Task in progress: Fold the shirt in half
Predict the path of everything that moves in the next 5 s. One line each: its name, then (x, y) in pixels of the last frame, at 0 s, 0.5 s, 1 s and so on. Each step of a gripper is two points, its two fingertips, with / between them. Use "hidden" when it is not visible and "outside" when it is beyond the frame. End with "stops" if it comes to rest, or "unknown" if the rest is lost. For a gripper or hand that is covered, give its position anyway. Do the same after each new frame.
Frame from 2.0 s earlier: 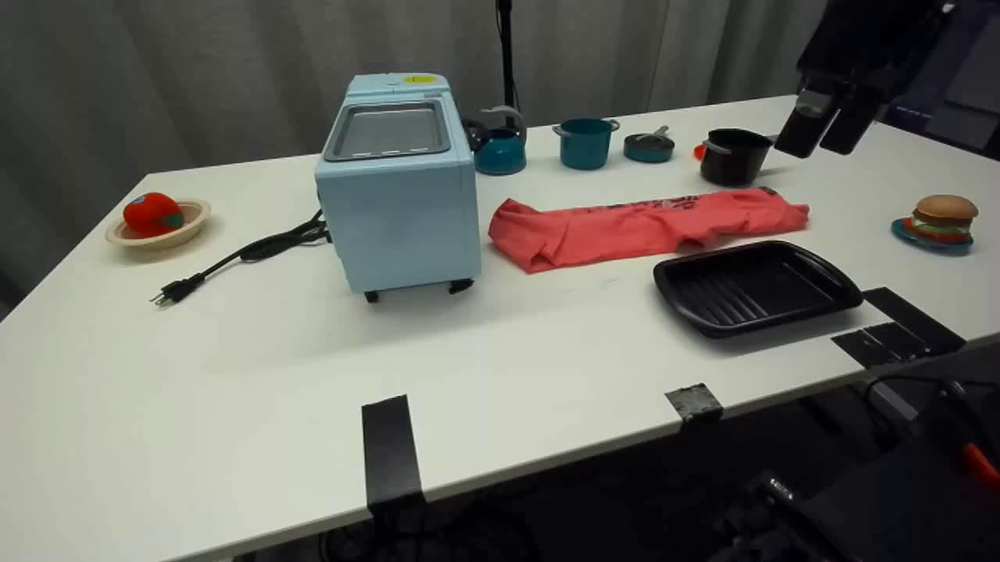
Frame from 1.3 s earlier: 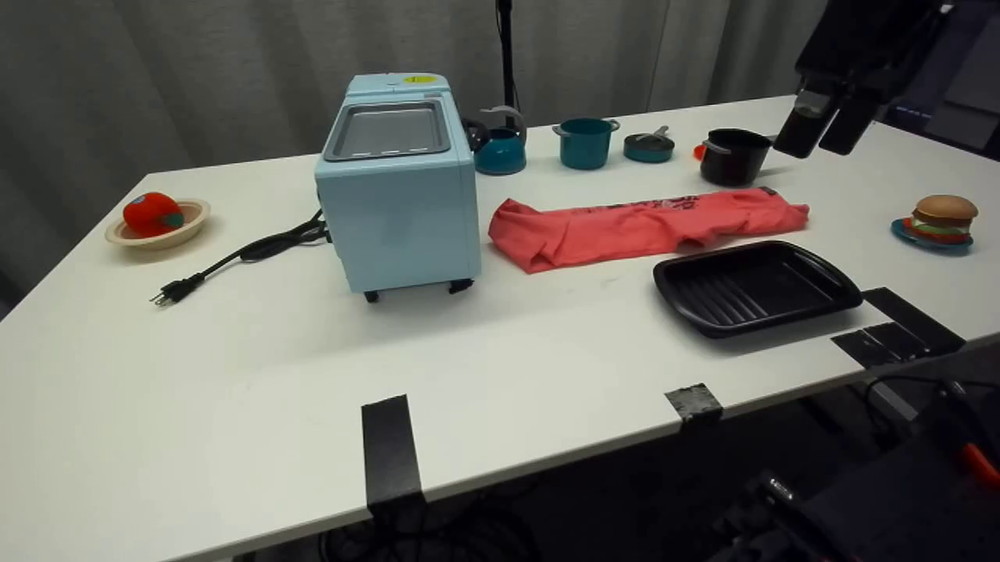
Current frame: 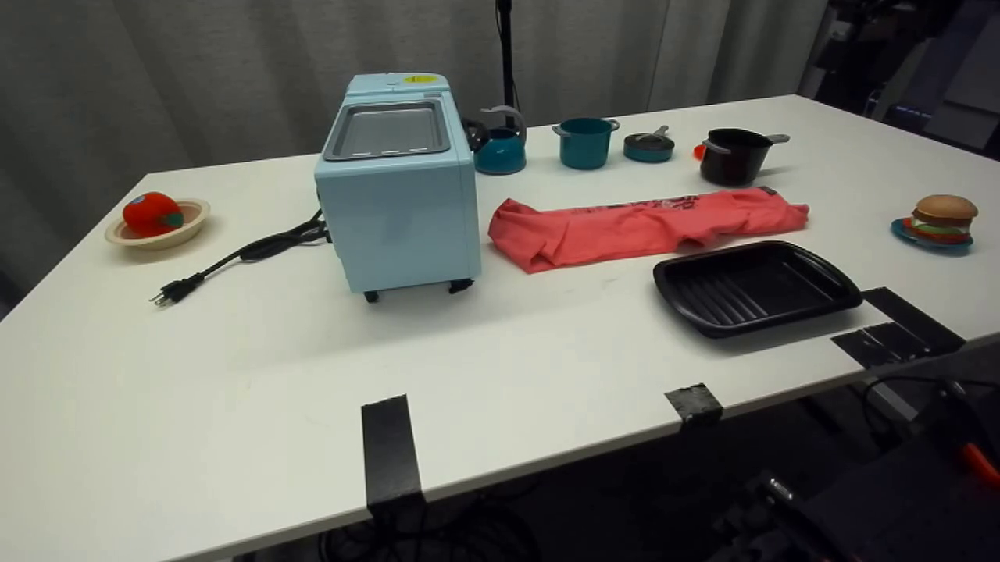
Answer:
red shirt: (644, 228) (644, 228) (644, 228) (644, 228) (644, 228) (644, 228) (644, 228) (644, 228) (647, 227) (653, 226) (681, 214)
black robot gripper: (817, 97)/(864, 105) (813, 100)/(863, 107) (809, 103)/(862, 110) (805, 106)/(859, 112) (785, 126)/(837, 128) (766, 155)/(819, 155) (759, 178)/(812, 179) (760, 194)/(812, 199) (761, 197)/(802, 202) (762, 191)/(789, 195) (785, 160)/(809, 162)

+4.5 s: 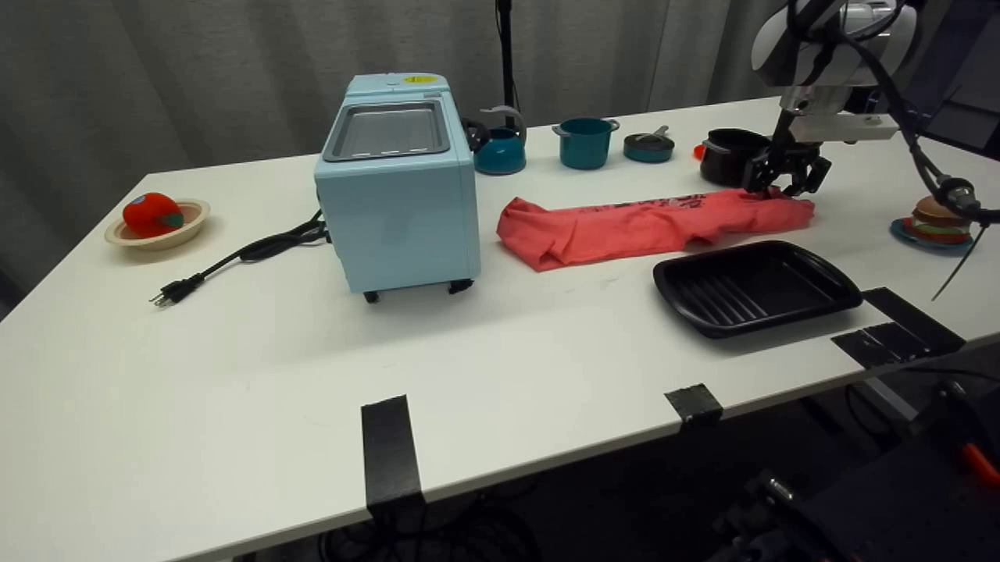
red shirt: (652, 226) (679, 215) (706, 203) (702, 199) (677, 201) (652, 204) (637, 211) (634, 223) stops
black robot gripper: (761, 194)/(787, 197) (784, 162)/(808, 164) (806, 130)/(828, 132) (776, 114)/(796, 117) (709, 109)/(730, 114) (648, 106)/(669, 114) (611, 114)/(634, 125) (593, 112)/(622, 127) (603, 82)/(647, 106) (645, 55)/(688, 79) (695, 36)/(739, 56)

